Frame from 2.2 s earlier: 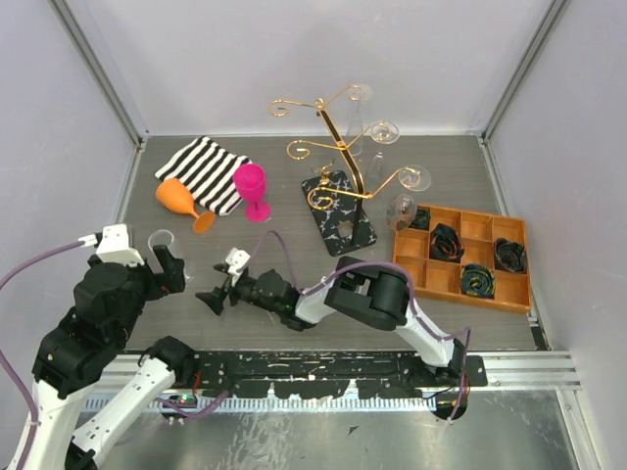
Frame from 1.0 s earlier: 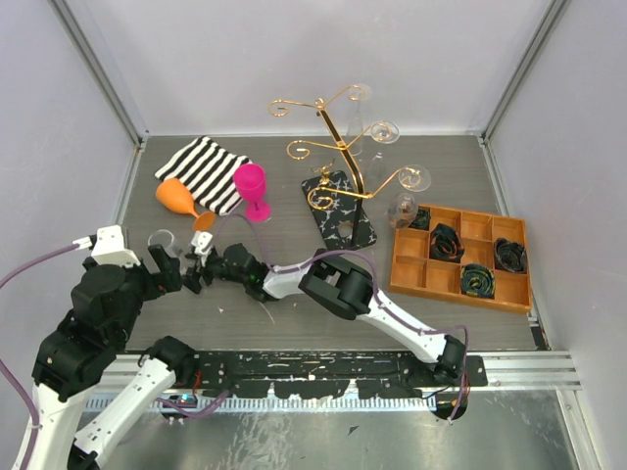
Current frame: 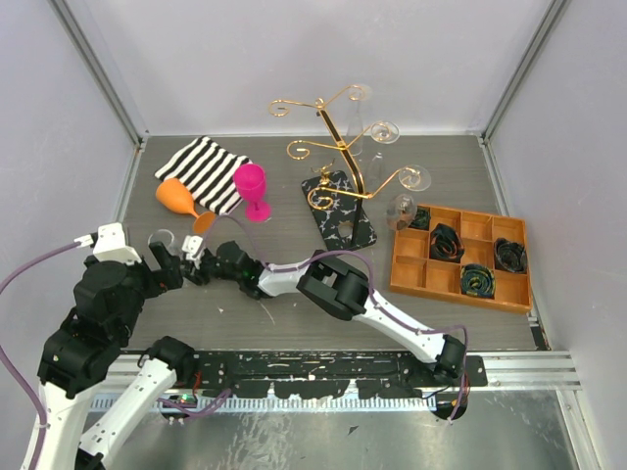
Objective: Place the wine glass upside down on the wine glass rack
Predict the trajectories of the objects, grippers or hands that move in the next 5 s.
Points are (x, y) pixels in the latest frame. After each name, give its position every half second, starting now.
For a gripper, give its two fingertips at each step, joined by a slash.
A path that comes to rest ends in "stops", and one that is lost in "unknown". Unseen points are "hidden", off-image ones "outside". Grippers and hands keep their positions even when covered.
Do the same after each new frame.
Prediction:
clear wine glass: (169, 256) (172, 256) (191, 261) (223, 267) (252, 274) (270, 270) (285, 263) (288, 253) (287, 245) (286, 243) (283, 240)
robot's left gripper: (137, 264)/(176, 256) (137, 264)/(177, 256) (135, 264)/(175, 256) (132, 266)/(171, 256) (130, 257)/(169, 248) (169, 258)/(202, 251) (218, 250)/(237, 245) (240, 237)/(249, 233) (247, 232)/(250, 229) (253, 233)/(255, 231) (253, 229)/(253, 229)
robot's right gripper: (175, 274)/(178, 265) (177, 271)/(179, 267) (196, 274)/(197, 271) (229, 282)/(231, 278) (254, 287)/(256, 283) (262, 276)/(265, 272) (272, 266)/(275, 261) (265, 244)/(269, 239) (261, 238)/(264, 233) (258, 236)/(261, 231) (252, 234)/(256, 229)

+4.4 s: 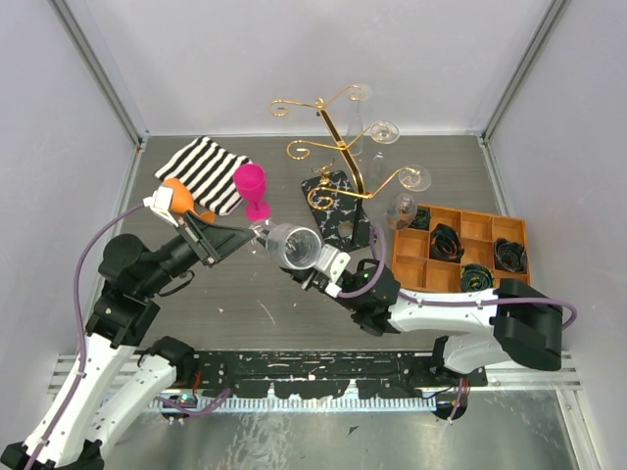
clear wine glass: (286, 244) (284, 240) (282, 238) (283, 240) (277, 249) (267, 258) (261, 269) (288, 303) (306, 318) (316, 329) (316, 330)
robot's left gripper: (252, 233)/(254, 231) (253, 229)/(253, 229) (253, 229)/(253, 229) (250, 232)/(250, 232) (241, 233)/(241, 233) (220, 235)/(220, 235) (221, 237)/(221, 237) (266, 262)/(266, 262) (296, 271)/(296, 271) (305, 280)/(305, 280) (305, 281)/(305, 281)
robot's right gripper: (258, 236)/(262, 231) (252, 234)/(256, 229) (252, 234)/(256, 228) (251, 249)/(267, 226) (277, 271)/(293, 247) (298, 300)/(315, 280) (317, 310)/(343, 297) (339, 291)/(363, 280) (321, 305)/(336, 293) (297, 310)/(306, 302) (300, 311)/(306, 305)

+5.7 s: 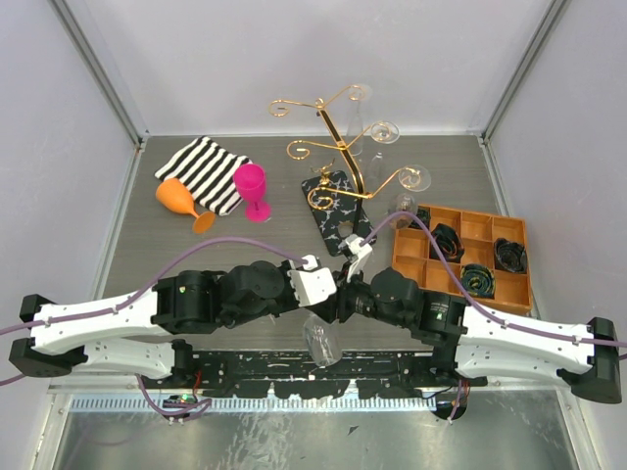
clear wine glass: (316, 328) (317, 330) (316, 337) (316, 351) (314, 361) (310, 366) (308, 366) (301, 362) (302, 335) (310, 314) (304, 320)
robot's left gripper: (307, 281)/(307, 281) (309, 284)/(309, 284) (309, 289)/(309, 289) (313, 301)/(313, 301) (315, 313)/(315, 313) (314, 318)/(314, 318) (313, 318)/(313, 318) (313, 311)/(314, 326) (308, 280)/(320, 319) (295, 276)/(316, 305) (314, 284)/(329, 305)
robot's right gripper: (304, 301)/(311, 295) (304, 291)/(311, 286) (321, 296)/(339, 278) (328, 307)/(338, 276) (313, 321)/(314, 301) (312, 319)/(312, 310) (311, 319)/(311, 315) (311, 319)/(311, 319) (324, 293)/(324, 292) (330, 279)/(330, 278) (327, 284)/(327, 284)

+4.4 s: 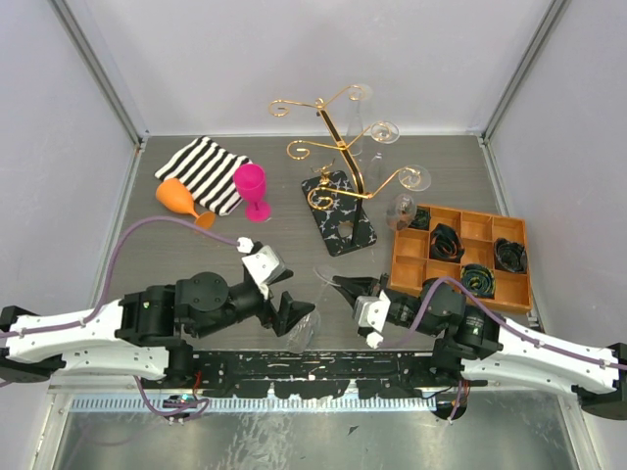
clear wine glass: (311, 313) (304, 320) (309, 316) (312, 313) (314, 313) (290, 303) (268, 287) (263, 263) (267, 250) (273, 249) (271, 216)
robot's left gripper: (294, 274)/(315, 304) (313, 283)/(328, 304) (323, 291)/(331, 303) (330, 298)/(331, 300) (332, 300)/(332, 300) (301, 286)/(301, 286) (273, 279)/(273, 279) (261, 235)/(261, 235) (276, 231)/(276, 231) (288, 233)/(288, 233) (279, 200)/(279, 200)
robot's right gripper: (331, 280)/(331, 279) (326, 284)/(326, 283) (334, 281)/(335, 280) (337, 279)/(337, 279) (335, 286)/(339, 271) (336, 293)/(345, 267) (328, 296)/(348, 280) (322, 309)/(342, 298) (324, 309)/(343, 300) (326, 308)/(344, 299) (331, 306)/(350, 298)

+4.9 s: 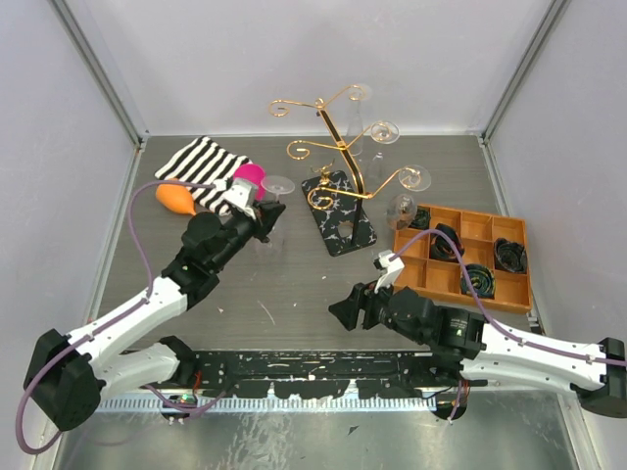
clear wine glass: (272, 218) (264, 200) (261, 186) (263, 181) (261, 180) (260, 181) (261, 181) (266, 180) (277, 176) (282, 165) (284, 156)
robot's left gripper: (282, 204)/(282, 204) (268, 185)/(268, 185) (268, 169)/(268, 169) (273, 166)/(273, 166) (269, 164)/(269, 164) (268, 165)/(268, 165) (268, 166)/(268, 166) (273, 166)/(273, 166) (285, 164)/(285, 164) (289, 152)/(289, 152) (291, 140)/(291, 140)
robot's right gripper: (330, 307)/(349, 299) (333, 293)/(356, 281) (331, 286)/(357, 269) (355, 219)/(388, 205) (342, 169)/(369, 162) (337, 170)/(362, 162) (342, 169)/(353, 165) (345, 168)/(354, 165) (349, 175)/(357, 171) stops

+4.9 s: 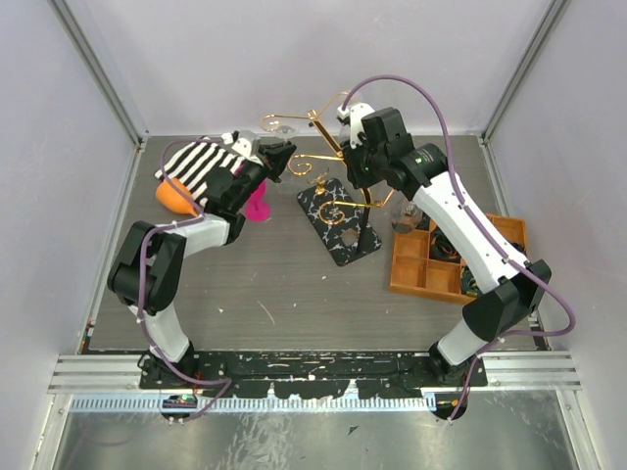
clear wine glass: (283, 157) (286, 149) (286, 146) (281, 144) (273, 142) (273, 149) (273, 152) stops
robot's left gripper: (291, 142)/(291, 142) (292, 131)/(292, 131) (288, 130)/(288, 130) (287, 129)/(287, 129) (274, 126)/(274, 126) (271, 131)/(271, 131) (276, 137)/(276, 137) (276, 137)/(281, 139) (274, 135)/(284, 139) (264, 131)/(281, 138) (254, 139)/(275, 146)

